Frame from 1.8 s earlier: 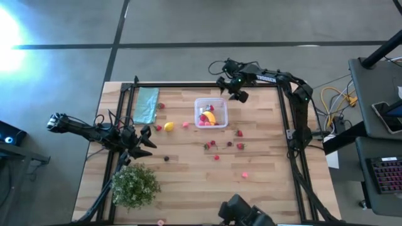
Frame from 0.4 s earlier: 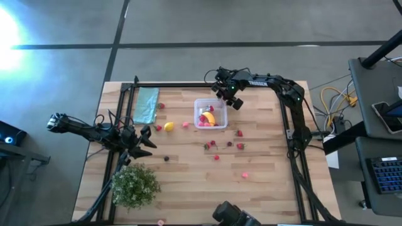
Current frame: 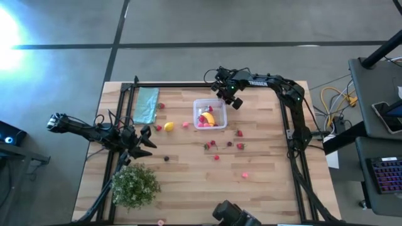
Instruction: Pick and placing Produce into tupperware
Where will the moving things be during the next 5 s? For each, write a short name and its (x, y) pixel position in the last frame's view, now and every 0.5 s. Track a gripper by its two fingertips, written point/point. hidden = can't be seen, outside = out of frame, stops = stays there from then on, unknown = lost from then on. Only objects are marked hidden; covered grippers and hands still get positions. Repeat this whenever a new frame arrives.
robot's right gripper: (219, 101)/(222, 103) (221, 98)/(223, 100) (216, 93)/(219, 94) (212, 112)/(217, 112) (227, 132)/(231, 125) (249, 157)/(252, 148) (244, 178)/(245, 167) (245, 179)/(248, 168) (247, 179)/(249, 169) (244, 178)/(246, 170) (243, 174)/(244, 171)

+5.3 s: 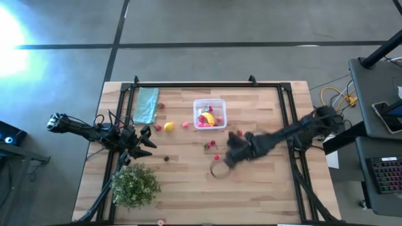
robot's right gripper: (231, 150)/(233, 147) (214, 112)/(218, 110) (217, 119)/(221, 112) (242, 138)/(245, 130) (242, 147)/(244, 139) (239, 153)/(241, 145) (233, 151)/(234, 142) (231, 151)/(232, 142) (233, 152)/(234, 144) (233, 150)/(233, 145) (218, 117)/(221, 113)

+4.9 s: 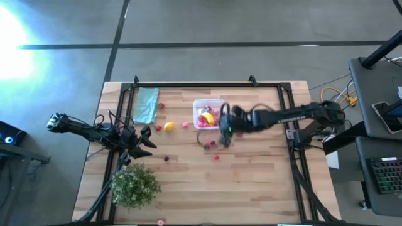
robot's right gripper: (220, 128)/(223, 122) (214, 114)/(219, 107) (239, 128)/(244, 119) (243, 136)/(246, 127) (240, 138)/(242, 129) (238, 137)/(240, 130) (237, 135)/(239, 131) (237, 137)/(240, 131) (238, 134)/(240, 129) (237, 132)/(240, 129) (219, 115)/(222, 111)

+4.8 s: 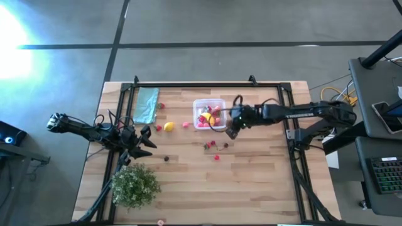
robot's right gripper: (228, 125)/(231, 122) (206, 117)/(210, 113) (210, 123)/(214, 115) (221, 148)/(222, 139) (226, 149)/(229, 140) (227, 150)/(227, 142) (226, 150)/(227, 142) (225, 148)/(226, 142) (223, 144)/(224, 141) (216, 113)/(218, 110) (216, 131)/(218, 123)

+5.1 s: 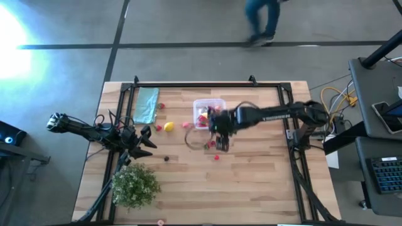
robot's right gripper: (217, 138)/(219, 130) (218, 159)/(219, 151) (214, 165)/(215, 157) (214, 160)/(215, 156) (223, 152)/(223, 143) (223, 150)/(221, 142) (223, 149)/(221, 141) (221, 150)/(220, 142) (218, 149)/(218, 140) stops

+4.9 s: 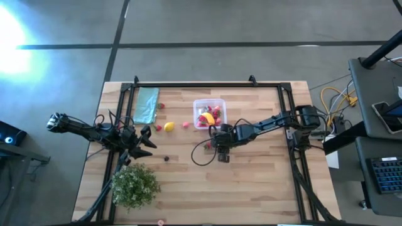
robot's right gripper: (218, 147)/(218, 143) (213, 143)/(214, 139) (213, 114)/(217, 111) (213, 135)/(217, 128) (214, 141)/(217, 134) (216, 145)/(218, 139) (215, 147)/(216, 141) (212, 147)/(213, 140) (212, 145)/(213, 140) (213, 145)/(214, 141) (212, 141)/(213, 138)

